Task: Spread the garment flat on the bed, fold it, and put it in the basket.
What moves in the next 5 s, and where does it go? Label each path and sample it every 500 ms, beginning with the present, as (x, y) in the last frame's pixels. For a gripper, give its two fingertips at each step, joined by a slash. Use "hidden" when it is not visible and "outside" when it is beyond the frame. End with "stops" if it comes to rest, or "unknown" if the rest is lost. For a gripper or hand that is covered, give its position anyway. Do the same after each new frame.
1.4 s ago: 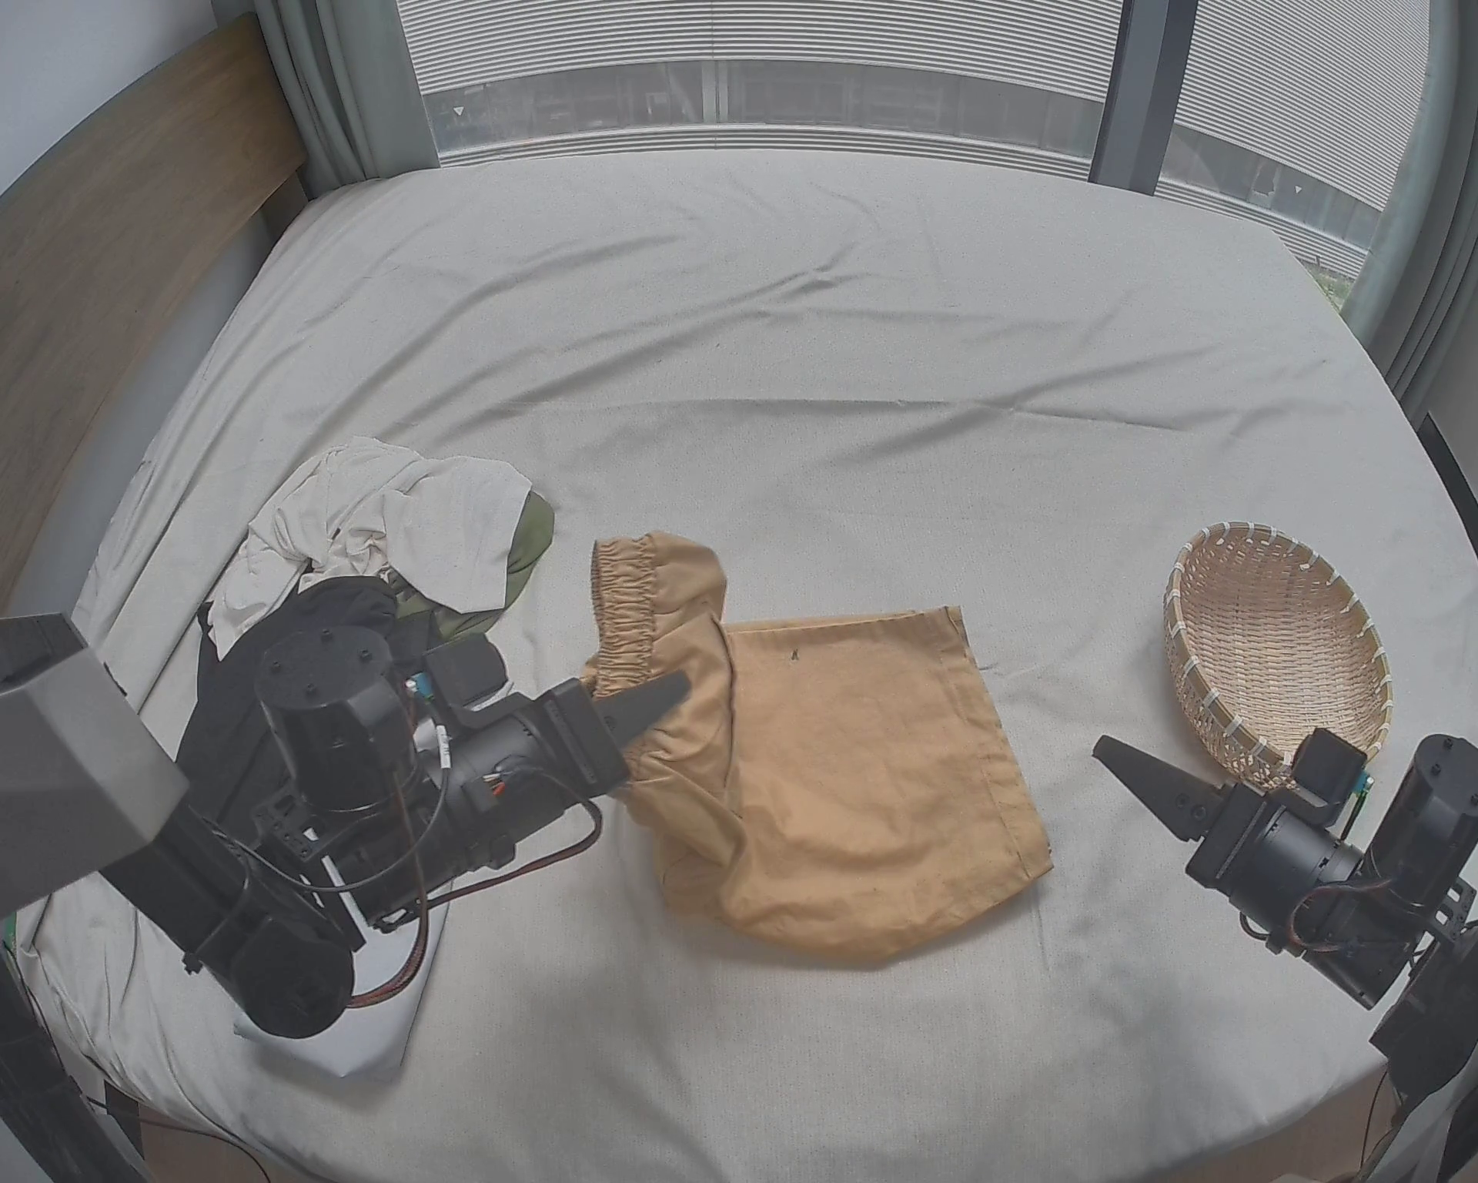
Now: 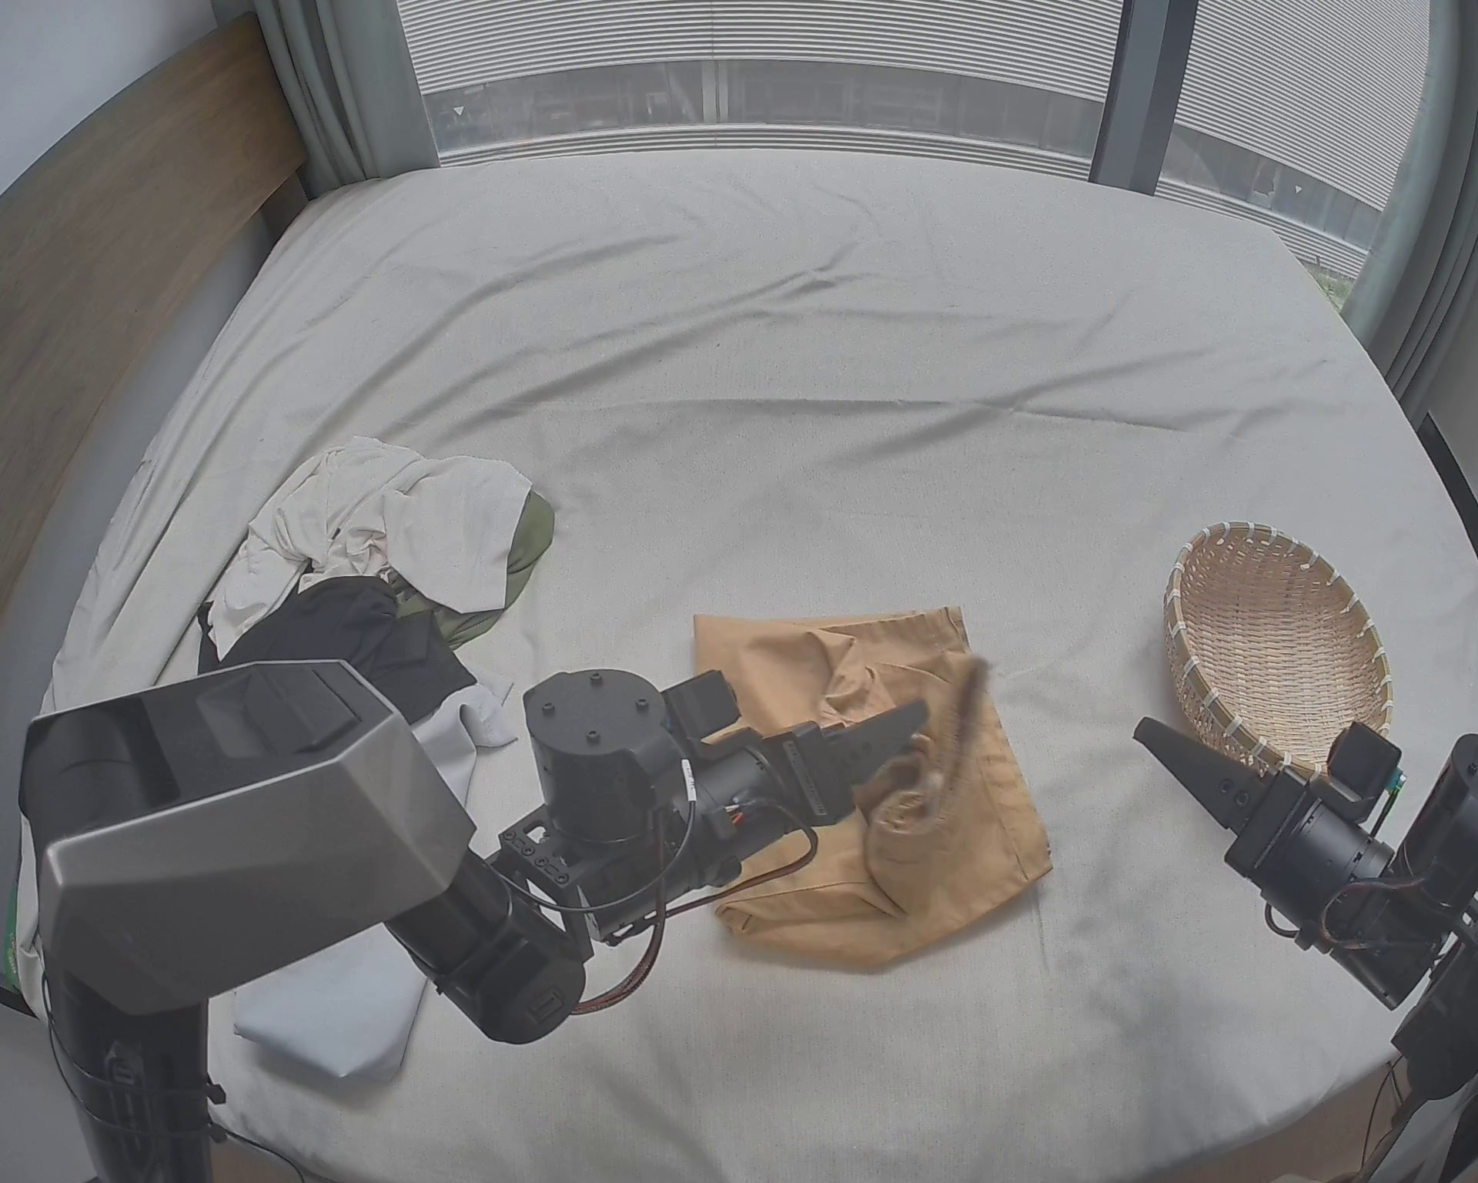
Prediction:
tan shorts: (866, 781) (872, 783) (871, 783) (871, 783) (871, 783) (871, 783) (867, 778) (873, 762) (890, 710) (975, 616) (1114, 528)
robot's left gripper: (843, 731)/(931, 709) (755, 784)/(859, 768) (545, 781)/(640, 763) (500, 797)/(594, 780) (494, 808)/(587, 791) (490, 816)/(583, 798) (484, 820)/(579, 802) (475, 820)/(569, 803) (473, 825)/(567, 809) stops
robot's right gripper: (1151, 720)/(1190, 759) (1135, 737)/(1180, 776) (1059, 810)/(1123, 841) (1014, 837)/(1078, 880) (970, 810)/(1034, 855) (967, 812)/(1001, 835) (968, 802)/(983, 813) (932, 715)/(946, 721) (945, 631)/(958, 637) (1034, 540)/(1051, 544) (1178, 431)/(1195, 440)

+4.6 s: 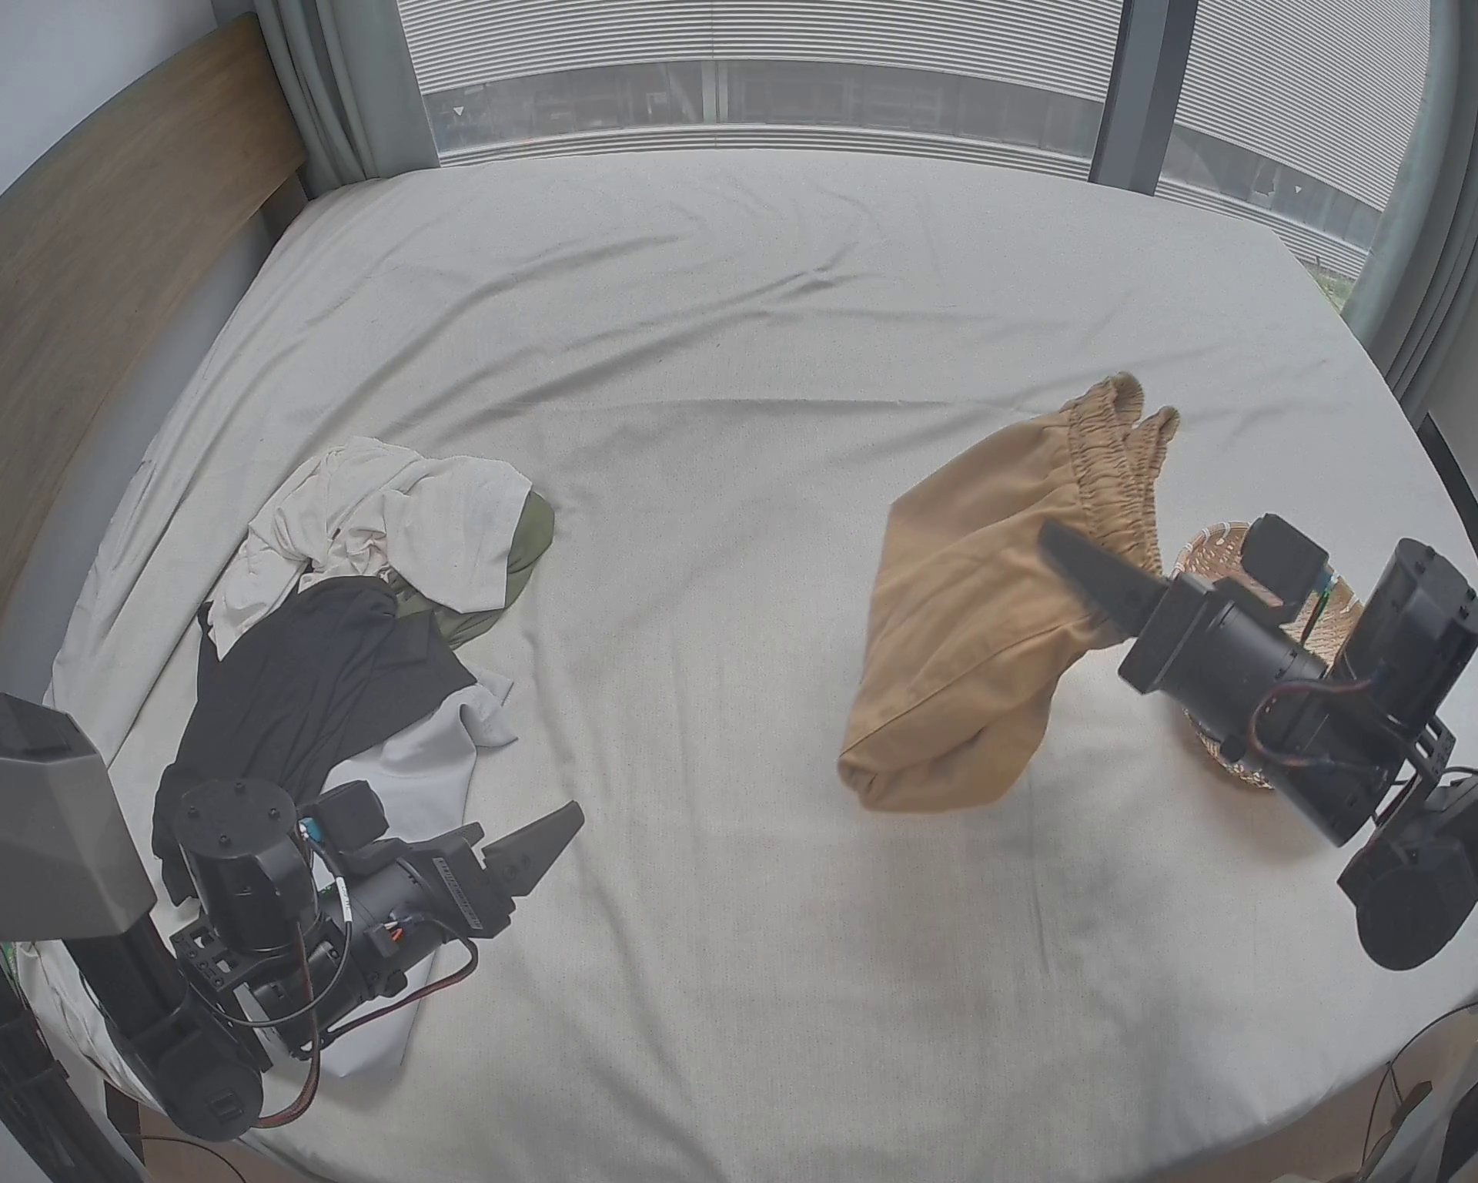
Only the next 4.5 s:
tan shorts: (995, 596) (1143, 511) (1262, 515) (1256, 572) (1266, 631) (1276, 640) stops
robot's left gripper: (480, 827)/(575, 812) (480, 829)/(576, 814) (480, 829)/(576, 814) (480, 829)/(575, 813) (499, 823)/(601, 816) (420, 773)/(535, 815) (255, 800)/(350, 830) (127, 885)/(199, 923) (91, 987)/(178, 1050) (67, 991)/(172, 1051)
robot's right gripper: (1067, 508)/(1084, 513) (1207, 420)/(1224, 430) (1319, 444)/(1334, 456) (1314, 486)/(1379, 532) (1252, 539)/(1317, 556) (1236, 765)/(1284, 706) (1356, 853)/(1392, 782) (1387, 949)/(1442, 882) (1391, 971)/(1467, 929) (1389, 990)/(1468, 931)

